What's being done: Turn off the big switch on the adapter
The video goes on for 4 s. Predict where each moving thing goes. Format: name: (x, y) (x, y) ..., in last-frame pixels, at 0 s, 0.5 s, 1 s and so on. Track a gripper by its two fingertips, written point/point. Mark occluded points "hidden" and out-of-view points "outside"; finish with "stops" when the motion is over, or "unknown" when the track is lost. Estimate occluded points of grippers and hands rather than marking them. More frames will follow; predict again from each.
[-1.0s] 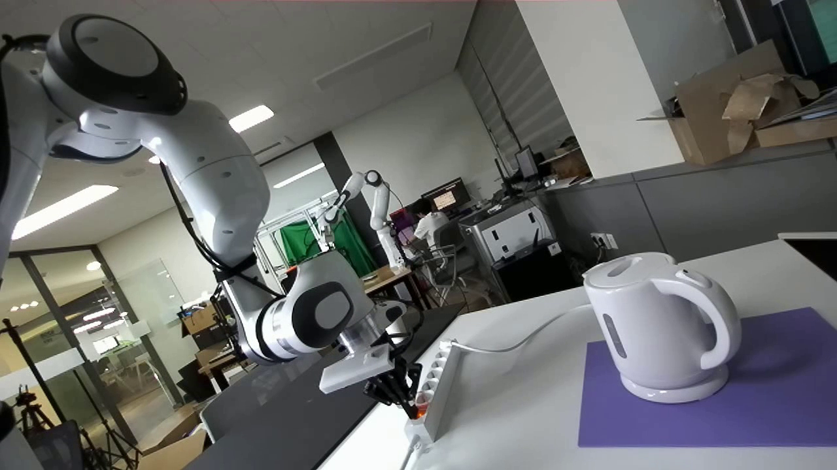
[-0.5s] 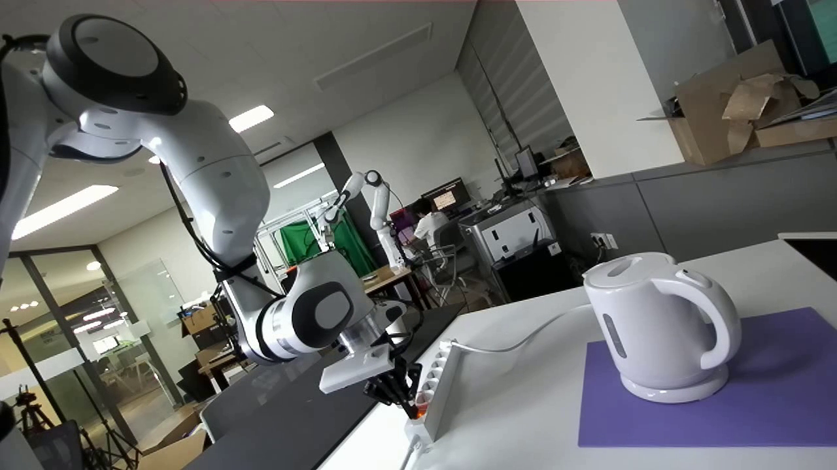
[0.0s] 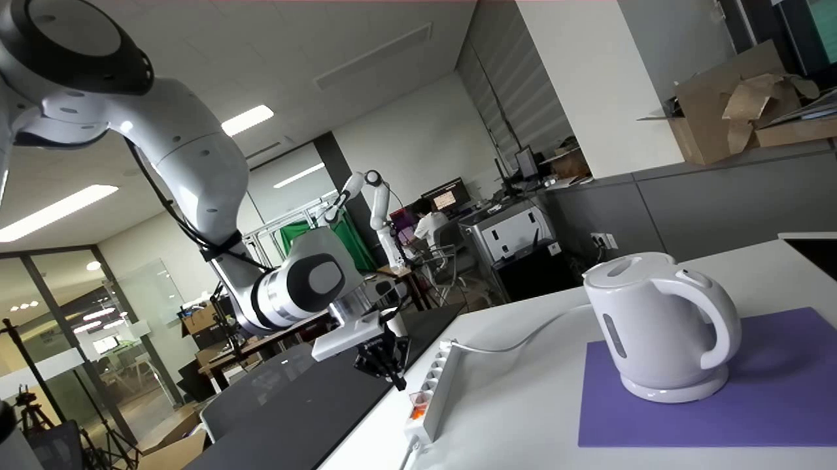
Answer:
gripper: (404, 386)/(403, 386) (397, 375)/(397, 375) (402, 396)/(402, 396) (414, 409)/(413, 409) (417, 413)/(417, 413) (417, 413)/(417, 413) (413, 413)/(412, 413) (407, 402)/(407, 403) (420, 363)/(414, 369)

